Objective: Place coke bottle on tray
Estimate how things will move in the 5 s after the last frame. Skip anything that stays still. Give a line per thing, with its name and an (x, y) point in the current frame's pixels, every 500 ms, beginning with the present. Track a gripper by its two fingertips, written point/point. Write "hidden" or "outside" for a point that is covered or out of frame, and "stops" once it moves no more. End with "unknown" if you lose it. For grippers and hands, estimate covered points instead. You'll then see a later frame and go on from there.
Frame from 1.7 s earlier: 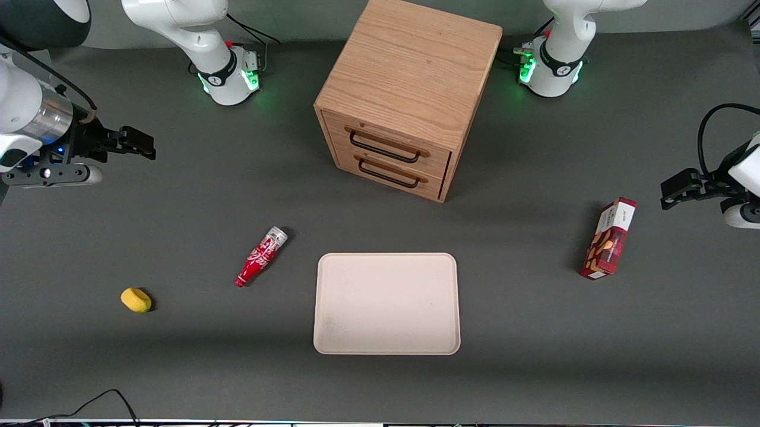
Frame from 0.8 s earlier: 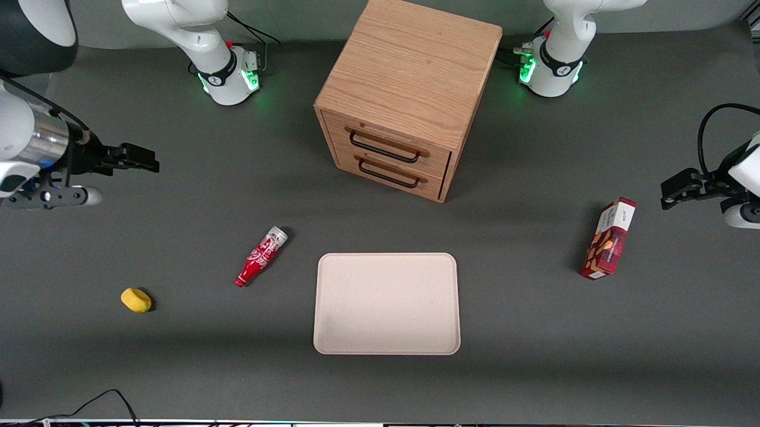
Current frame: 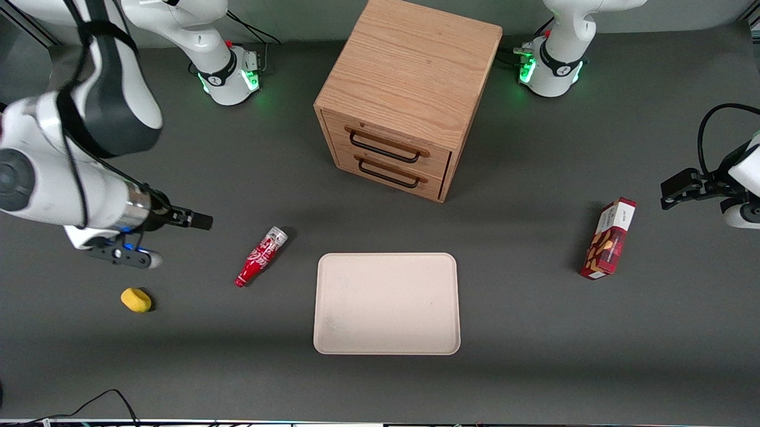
red coke bottle: (261, 256) (261, 256) (261, 256) (261, 256) (261, 256) (262, 256) (259, 255) (232, 247) (193, 235) (190, 235) (232, 245)
gripper: (171, 214)/(208, 223) (223, 237)/(255, 249) (235, 244)/(261, 262) (246, 248)/(269, 268) (249, 245)/(273, 264) (251, 245)/(274, 262) (256, 249)/(270, 260) (225, 241)/(240, 253) (180, 223)/(201, 234) (175, 223)/(198, 232) (220, 236)/(243, 244)

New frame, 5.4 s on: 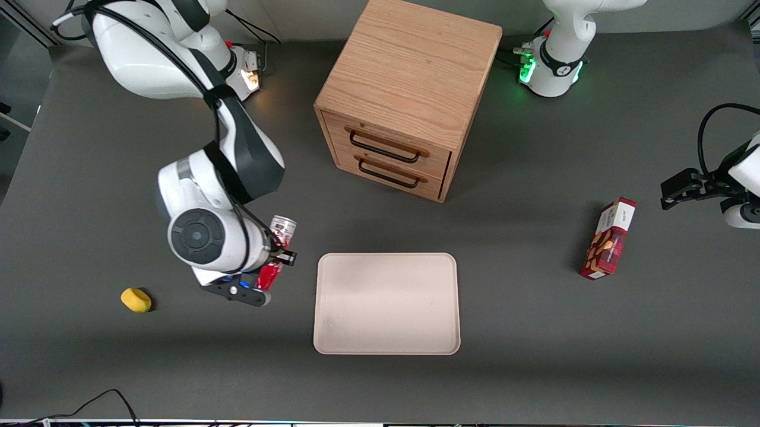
red coke bottle: (274, 254) (297, 270) (319, 286) (326, 295) (327, 298) (328, 299) stops
gripper: (265, 250)/(286, 256) (301, 270)/(321, 272) (311, 280)/(330, 280) (315, 290)/(334, 289) (316, 293)/(335, 292) (312, 293)/(338, 292) (308, 295)/(340, 294) (307, 294)/(339, 293) (304, 287)/(337, 286) (297, 279)/(331, 278) (263, 247)/(302, 248)

